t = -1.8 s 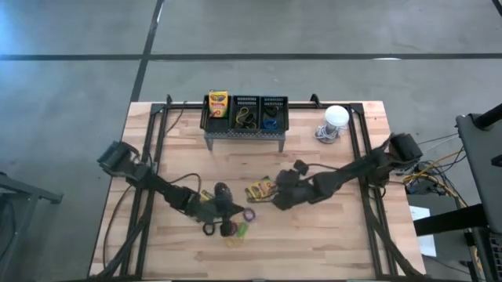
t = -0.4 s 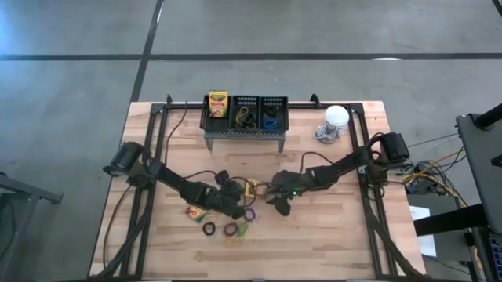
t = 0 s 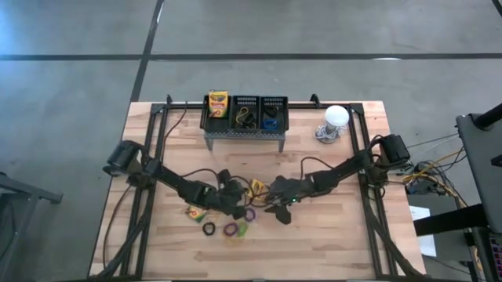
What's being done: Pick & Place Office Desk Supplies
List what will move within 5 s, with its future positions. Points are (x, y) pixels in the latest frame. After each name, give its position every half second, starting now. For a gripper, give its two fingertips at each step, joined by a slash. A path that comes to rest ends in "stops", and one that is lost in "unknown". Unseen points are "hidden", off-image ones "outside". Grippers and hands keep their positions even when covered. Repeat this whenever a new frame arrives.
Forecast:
yellow crayon box: (258, 190) (264, 192) (267, 192) (266, 191) (263, 183) (257, 174) (257, 174) (257, 173) (251, 181) (232, 145) (213, 109)
robot's left gripper: (247, 188)/(247, 189) (255, 189)/(255, 189) (255, 193)/(255, 197) (259, 187)/(263, 200) (258, 180)/(263, 188) (255, 181)/(255, 181) (260, 182)/(262, 188) (263, 179)/(265, 182) (249, 182)/(249, 182) (210, 124)/(210, 124) (209, 108)/(209, 108)
robot's right gripper: (265, 211)/(265, 201) (261, 209)/(261, 199) (261, 209)/(261, 198) (261, 209)/(261, 198) (261, 209)/(261, 198) (265, 209)/(265, 198) (276, 201)/(278, 190) (277, 200)/(281, 189) (278, 212)/(281, 200) (277, 208)/(280, 197) (276, 207)/(280, 196)

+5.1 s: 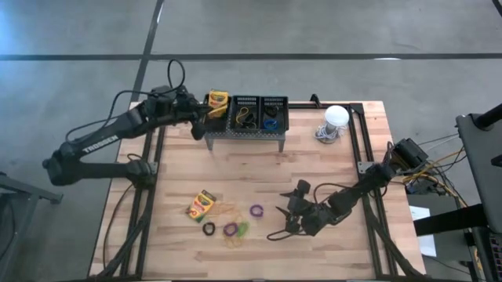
robot's left gripper: (211, 108)/(211, 108) (217, 111)/(217, 112) (218, 103)/(219, 106) (210, 88)/(215, 95) (221, 151)/(222, 156) (211, 179)/(213, 183) (211, 176)/(213, 181) (211, 176)/(213, 181) (211, 176)/(213, 181) (214, 179)/(215, 183) (230, 203)/(231, 208)
robot's right gripper: (276, 207)/(280, 196) (276, 207)/(279, 196) (276, 207)/(279, 196) (276, 207)/(280, 196) (284, 194)/(288, 183) (309, 134)/(312, 130) (295, 126)/(296, 125) (291, 127)/(292, 126) (289, 122)/(290, 121) (297, 129)/(298, 127) (283, 202)/(283, 200)

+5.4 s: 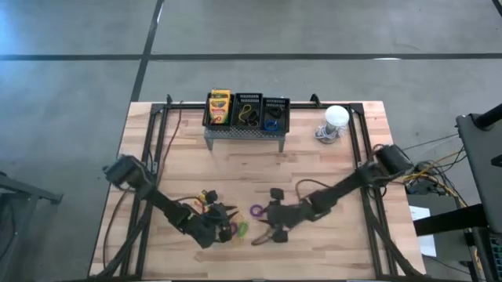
purple hair tie: (256, 211) (257, 209) (257, 209) (256, 212) (258, 182) (264, 131) (270, 125) stops
robot's left gripper: (237, 207)/(238, 211) (237, 204)/(238, 208) (236, 204)/(237, 208) (236, 203)/(237, 207) (236, 204)/(237, 207) (236, 204)/(237, 207) (236, 205)/(237, 209) (227, 212)/(228, 216) (221, 215)/(222, 219) (218, 211)/(220, 215) (216, 206)/(218, 209)
robot's right gripper: (260, 223)/(259, 216) (257, 217)/(257, 215) (257, 218)/(257, 214) (257, 218)/(257, 213) (256, 196)/(256, 196) (272, 120)/(272, 119) (266, 122)/(270, 115) (253, 210)/(253, 202) (233, 223)/(233, 213) (225, 212)/(224, 205) (231, 208)/(231, 208)

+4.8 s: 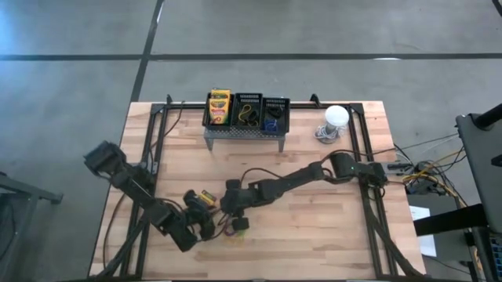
yellow rubber band: (222, 208) (227, 196) (232, 184) (235, 143) (238, 119) (243, 118) stops
robot's right gripper: (226, 211)/(225, 206) (238, 207)/(238, 207) (239, 187)/(239, 187) (235, 130)/(235, 130) (249, 106)/(249, 106) (254, 112)/(257, 108) (259, 114)/(262, 111) (258, 113)/(260, 110) (258, 114)/(260, 112) (252, 158)/(252, 156) (265, 212)/(265, 211)

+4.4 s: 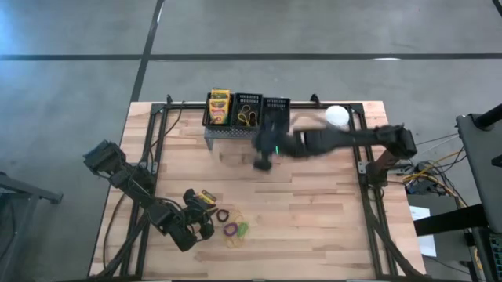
black hair tie: (223, 215) (223, 215) (223, 215) (223, 215) (227, 211) (243, 218) (248, 219) (248, 219) (263, 211) (265, 175) (268, 138)
robot's left gripper: (216, 205)/(218, 209) (217, 205)/(219, 208) (220, 217)/(221, 222) (222, 216)/(221, 226) (225, 220)/(225, 221) (242, 225)/(242, 226) (246, 222)/(246, 223) (246, 222)/(246, 223) (254, 223)/(253, 232) (242, 222)/(243, 232) (236, 211)/(239, 219)
robot's right gripper: (253, 138)/(254, 136) (263, 211)/(263, 209) (267, 207)/(268, 205) (267, 206)/(267, 204) (267, 205)/(267, 204) (266, 215)/(266, 213) (258, 228)/(257, 218) (248, 224)/(248, 219) (263, 215)/(263, 214) (261, 196)/(261, 195) (272, 119)/(272, 119)

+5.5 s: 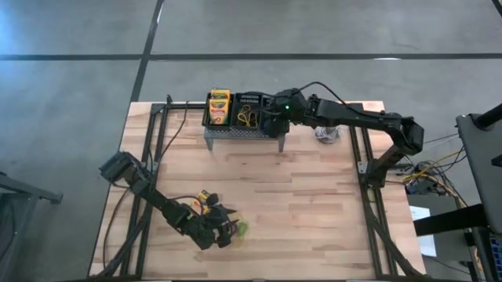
purple hair tie: (231, 230) (231, 230) (231, 230) (231, 230) (232, 225) (233, 217) stops
yellow rubber band: (237, 218) (237, 218) (237, 218) hidden hidden (235, 198) (238, 172) (239, 146) (241, 121) stops
robot's left gripper: (236, 212)/(239, 220) (225, 206)/(228, 214) (218, 203)/(222, 211) (213, 196)/(217, 203) (213, 197)/(218, 203) (213, 197)/(218, 203) (213, 197)/(218, 203) (213, 197)/(218, 203) (214, 197)/(218, 203) (214, 197)/(219, 204) (222, 204)/(225, 212)
robot's right gripper: (267, 115)/(272, 108) (257, 168)/(259, 159) (254, 219)/(254, 210) (236, 218)/(234, 208) (234, 216)/(233, 214) (237, 200)/(237, 200) (239, 146)/(239, 146) (252, 93)/(252, 93) (250, 99)/(252, 96) (246, 165)/(246, 160) (251, 228)/(250, 223)

